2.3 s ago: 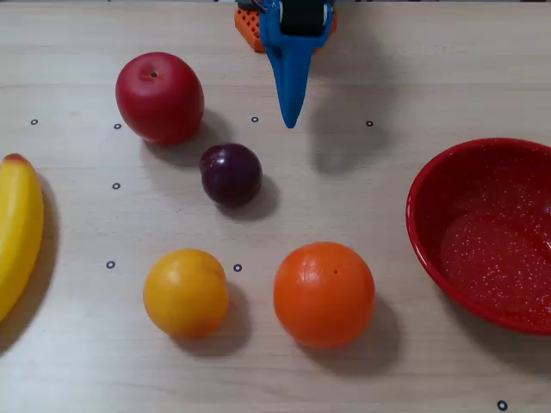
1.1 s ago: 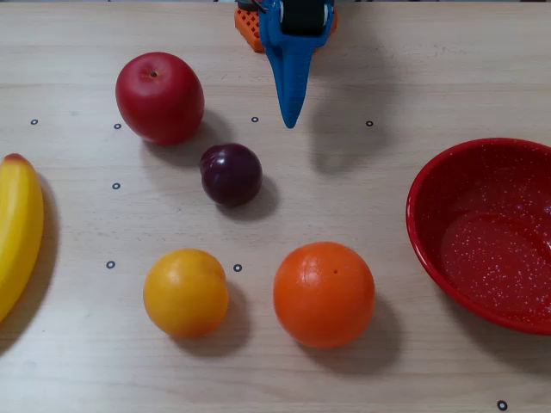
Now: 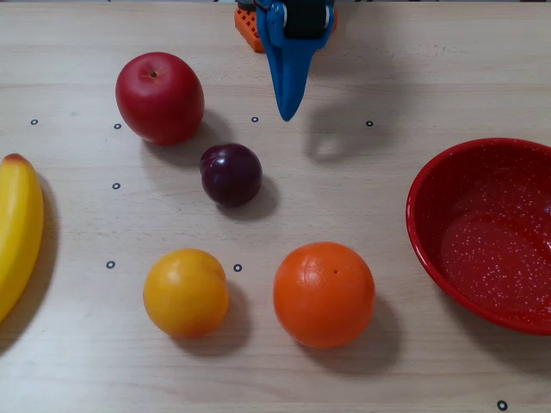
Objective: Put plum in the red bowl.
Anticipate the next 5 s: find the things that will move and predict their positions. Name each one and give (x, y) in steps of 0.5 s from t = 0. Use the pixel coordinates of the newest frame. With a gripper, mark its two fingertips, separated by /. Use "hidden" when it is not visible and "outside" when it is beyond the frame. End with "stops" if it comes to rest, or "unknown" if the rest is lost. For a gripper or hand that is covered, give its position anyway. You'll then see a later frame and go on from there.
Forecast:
blue robot gripper: (285, 117)/(288, 120) (286, 84)/(288, 86) (267, 80)/(270, 83) (241, 113)/(244, 117) (232, 113)/(244, 148) (228, 126)/(241, 173) (224, 139)/(238, 199) (223, 144)/(237, 204) (224, 147)/(236, 207) (226, 152)/(240, 213) (227, 156)/(242, 219)

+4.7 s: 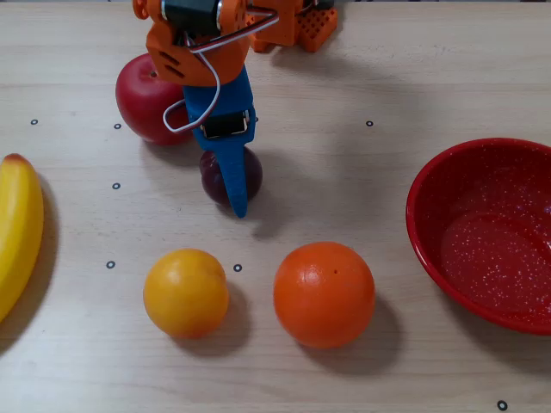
dark purple plum: (232, 175) (232, 175) (232, 175) (230, 169) (229, 165) (229, 165) (228, 163) (227, 148) (246, 115) (318, 105) (426, 112)
blue robot gripper: (227, 154)/(242, 216) (227, 157)/(242, 221) (226, 158)/(241, 223) (227, 158)/(241, 217) (228, 158)/(240, 212) (228, 158)/(240, 212) (227, 156)/(240, 210) (226, 139)/(241, 197) (239, 109)/(265, 168) (302, 106)/(338, 156) (399, 122)/(445, 154)

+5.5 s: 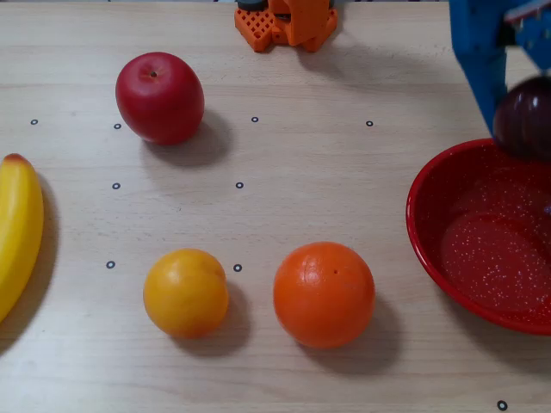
dark purple plum: (535, 119) (549, 198) (531, 216) (511, 234) (511, 253) stops
blue robot gripper: (496, 138)/(549, 152) (514, 207)/(549, 219) (494, 219)/(549, 236) (474, 231)/(549, 253) (471, 230)/(549, 250) (474, 208)/(549, 225) (474, 167)/(549, 175) (462, 120)/(486, 130) (408, 113)/(424, 119) (353, 105)/(361, 109) (316, 109)/(319, 111)

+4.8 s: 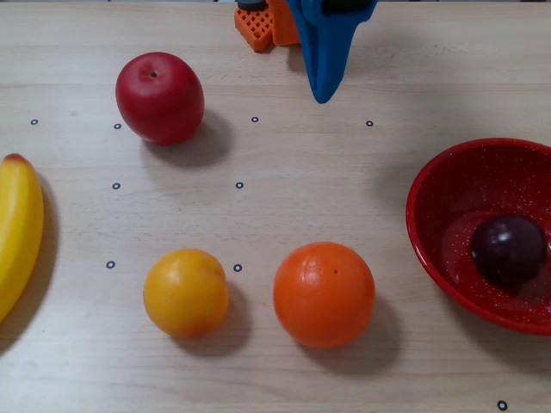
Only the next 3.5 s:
blue robot gripper: (320, 101)/(324, 102) (310, 121)/(313, 123) (298, 129)/(299, 131) (284, 125)/(285, 128) (281, 123)/(281, 127) stops

